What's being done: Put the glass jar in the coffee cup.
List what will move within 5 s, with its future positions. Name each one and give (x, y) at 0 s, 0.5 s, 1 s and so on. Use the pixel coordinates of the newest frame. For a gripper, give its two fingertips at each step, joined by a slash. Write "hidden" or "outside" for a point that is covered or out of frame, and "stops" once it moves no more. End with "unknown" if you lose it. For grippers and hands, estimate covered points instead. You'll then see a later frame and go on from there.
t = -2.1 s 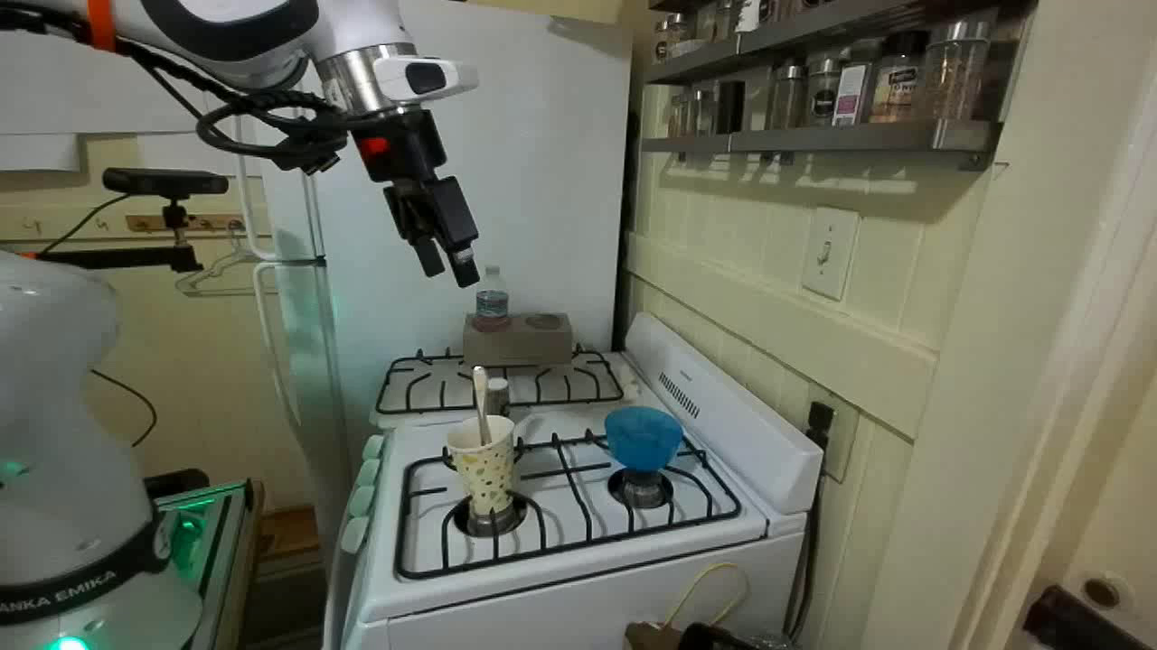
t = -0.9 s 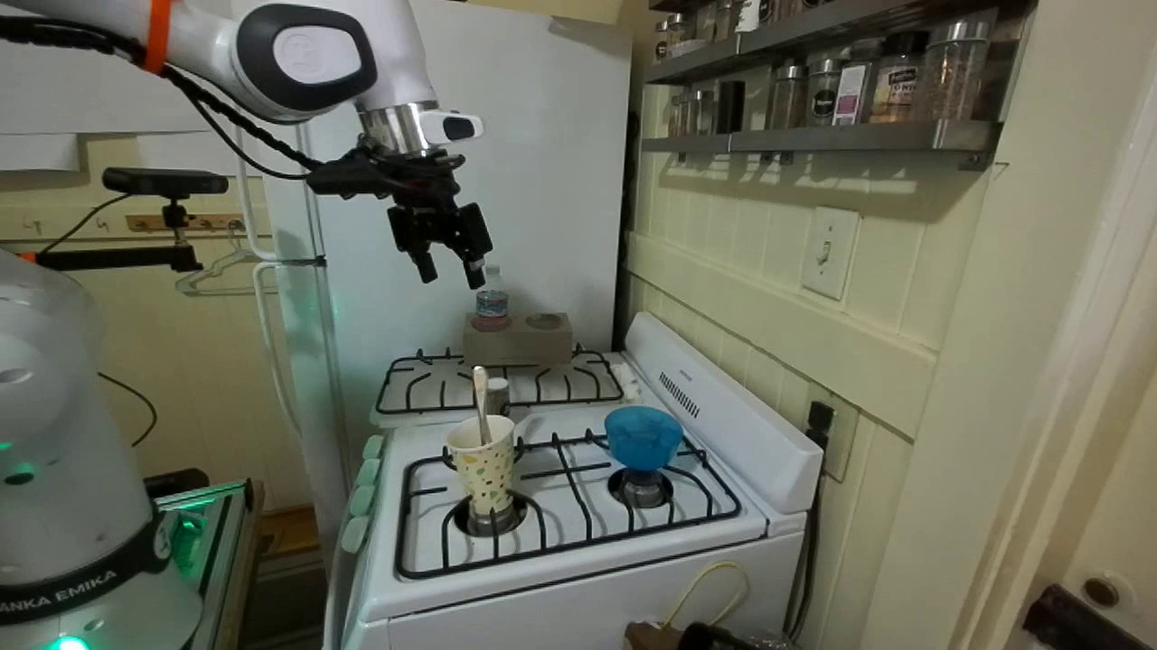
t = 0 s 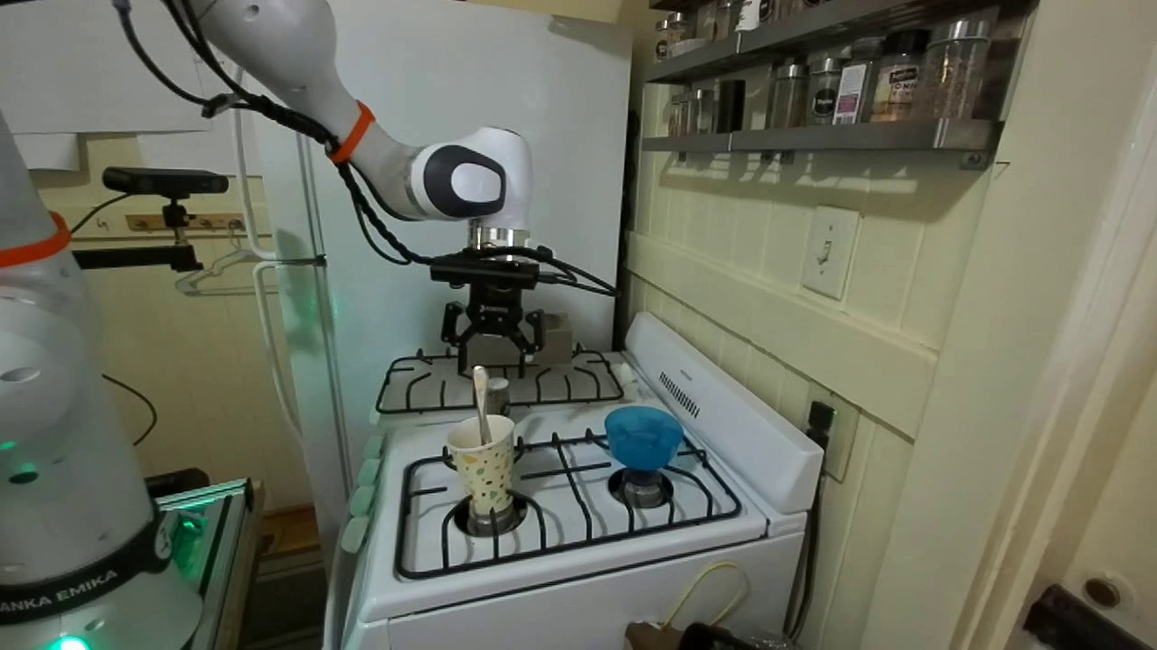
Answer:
gripper: (520, 378)/(465, 373) (530, 368)/(476, 365) (527, 382)/(477, 380) (529, 387)/(483, 385) (524, 390)/(486, 389) (502, 397)/(464, 392) (503, 396)/(466, 392) (502, 399)/(479, 397) (490, 399)/(488, 399) (501, 392)/(474, 391) (524, 380)/(478, 380)

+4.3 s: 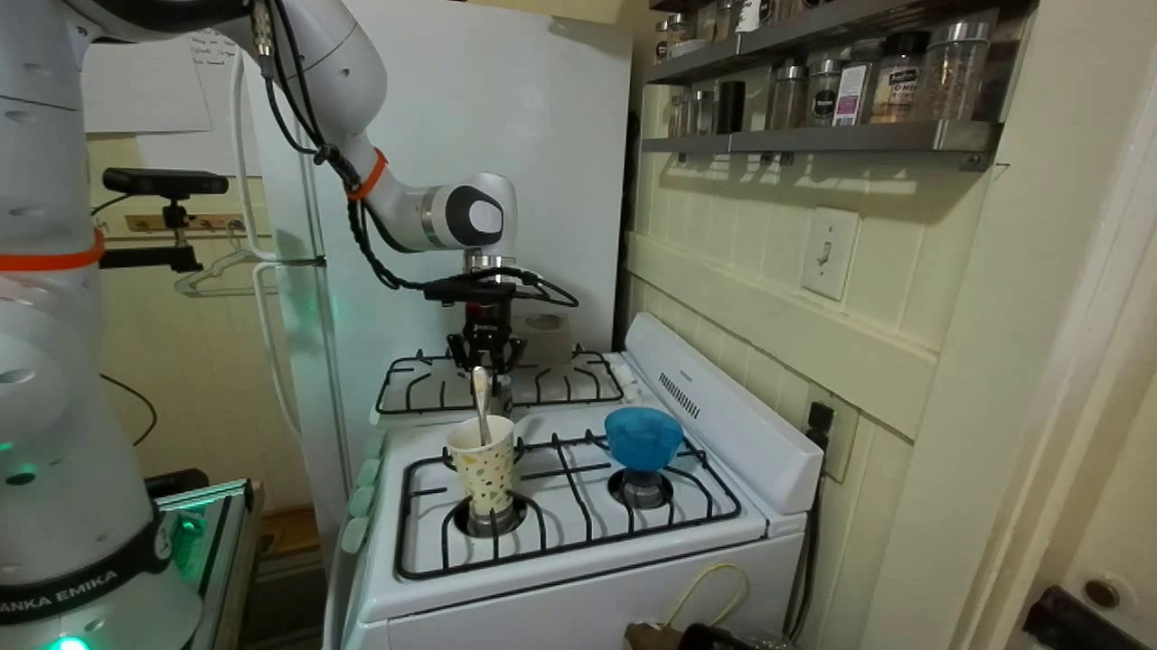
small glass jar: (499, 395) (500, 395) (500, 395) (501, 395) (503, 395) (503, 392) (494, 367) (492, 328) (459, 334) (465, 366) (470, 397)
gripper: (497, 396)/(478, 394) (517, 383)/(472, 382) (530, 380)/(485, 379) (526, 382)/(481, 381) (523, 398)/(488, 396) (520, 401)/(497, 399) (510, 375)/(486, 376) (513, 317)/(490, 324) (470, 326)/(455, 334) (471, 374)/(455, 376) (482, 392)/(462, 390)

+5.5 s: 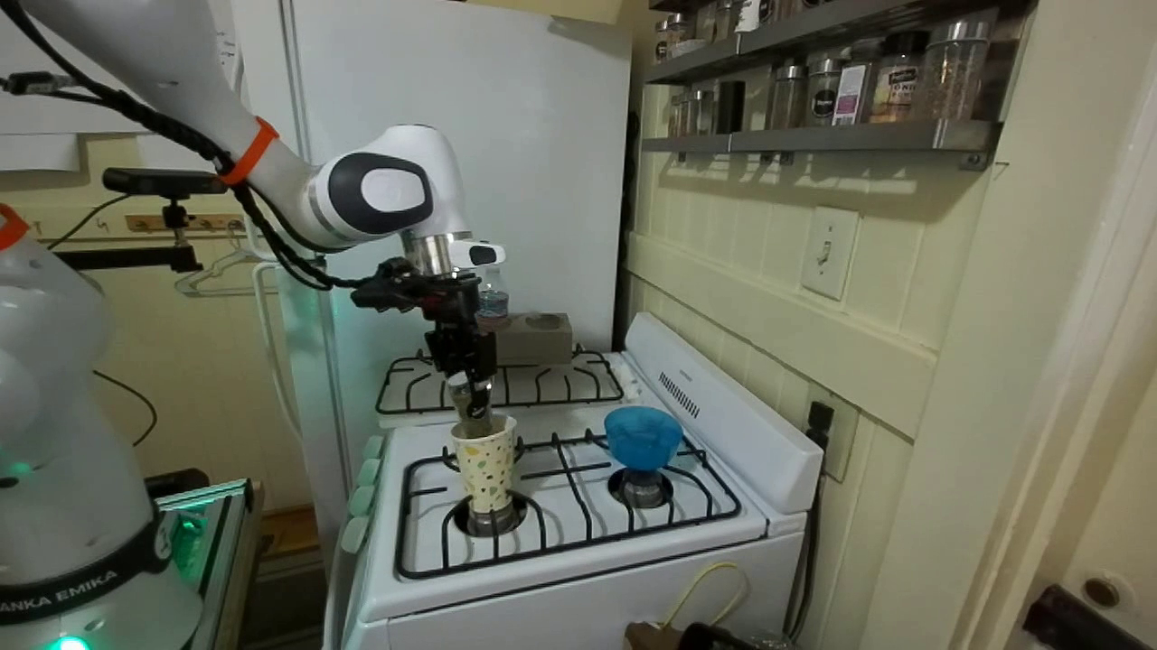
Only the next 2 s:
small glass jar: (472, 410) (474, 442) (482, 457) stops
gripper: (482, 406)/(464, 402) (481, 441)/(463, 435) (496, 456)/(477, 450) (506, 455)/(479, 446) (497, 412)/(491, 410)

